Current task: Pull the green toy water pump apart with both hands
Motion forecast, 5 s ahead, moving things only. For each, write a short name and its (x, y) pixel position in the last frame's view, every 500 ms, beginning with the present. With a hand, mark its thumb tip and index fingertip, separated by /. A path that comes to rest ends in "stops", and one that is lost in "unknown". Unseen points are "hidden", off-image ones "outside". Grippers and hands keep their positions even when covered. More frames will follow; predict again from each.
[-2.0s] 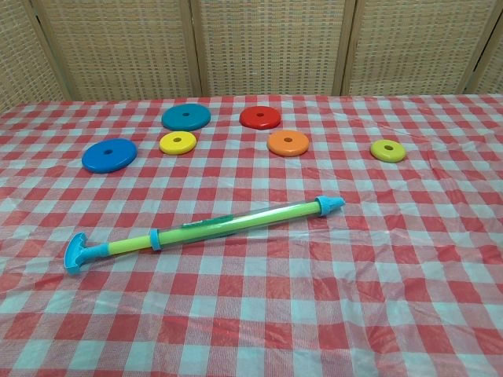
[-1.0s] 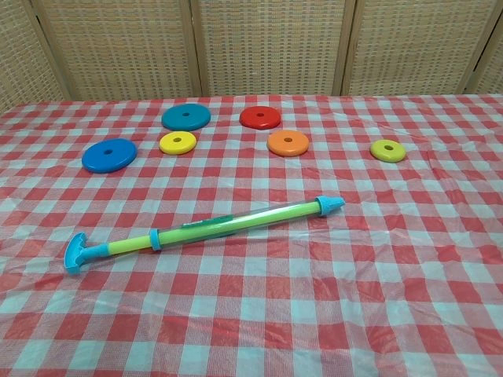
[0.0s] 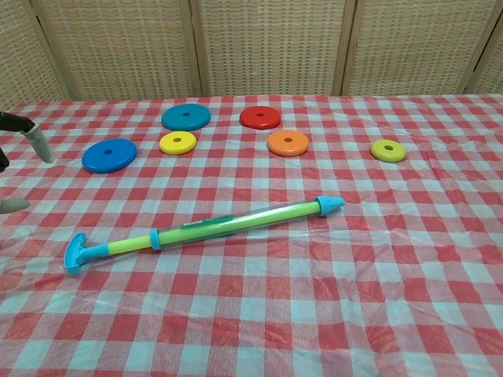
green toy water pump: (203, 229) (203, 229) (203, 229) (203, 229) (205, 237) (199, 218) (200, 159) (204, 118) (213, 121) (236, 104) (251, 101)
left robot hand: (28, 203)/(49, 161) (86, 232)/(101, 198) (112, 251)/(122, 224) (108, 261)/(116, 239) (107, 263)/(109, 243) (97, 225)/(97, 205) (91, 167)/(90, 146) (95, 111)/(94, 90) (114, 101)/(114, 82) (135, 95)/(134, 76) (147, 97)/(145, 78)
right robot hand: outside outside outside outside outside outside outside outside (463, 151)/(428, 48) (450, 147)/(421, 67) (428, 139)/(403, 77)

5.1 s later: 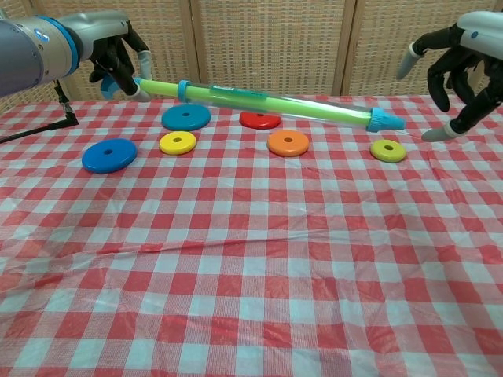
green toy water pump: (253, 101) (256, 106) (262, 108) (266, 109) (269, 111) (269, 112) (267, 109) (272, 111) stops
left robot hand: (149, 98)/(147, 79) (153, 104)/(149, 85) (156, 106)/(152, 88) (158, 109)/(154, 89) (160, 110)/(155, 91) (158, 112)/(154, 92) (151, 110)/(145, 90) (136, 110)/(130, 90) (114, 109)/(108, 89) (93, 112)/(87, 91) (85, 113)/(79, 93)
right robot hand: (423, 137)/(398, 78) (408, 152)/(387, 100) (396, 157)/(376, 107) (388, 150)/(371, 103) (378, 145)/(369, 110) (376, 140)/(371, 114) (387, 136)/(383, 111) (414, 138)/(410, 115) (447, 136)/(443, 113) (470, 135)/(467, 110) (477, 135)/(474, 112)

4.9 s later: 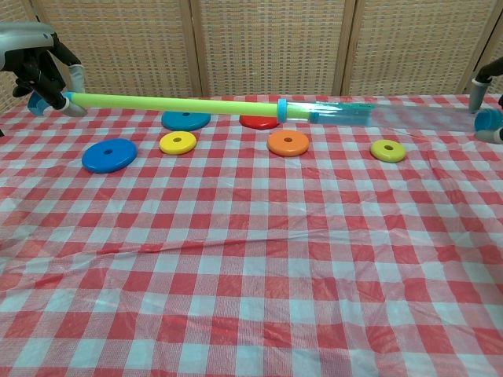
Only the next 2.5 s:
green toy water pump: (275, 110) (277, 112) (273, 118) (265, 202) (269, 205) (269, 205)
left robot hand: (86, 113)/(79, 93) (82, 115)/(75, 94) (81, 119)/(75, 98) (45, 149)/(79, 98) (35, 152)/(78, 85) outside
right robot hand: (475, 135)/(472, 112) (482, 134)/(479, 112) (480, 141)/(474, 112) (498, 156)/(470, 84) (501, 159)/(475, 82) outside

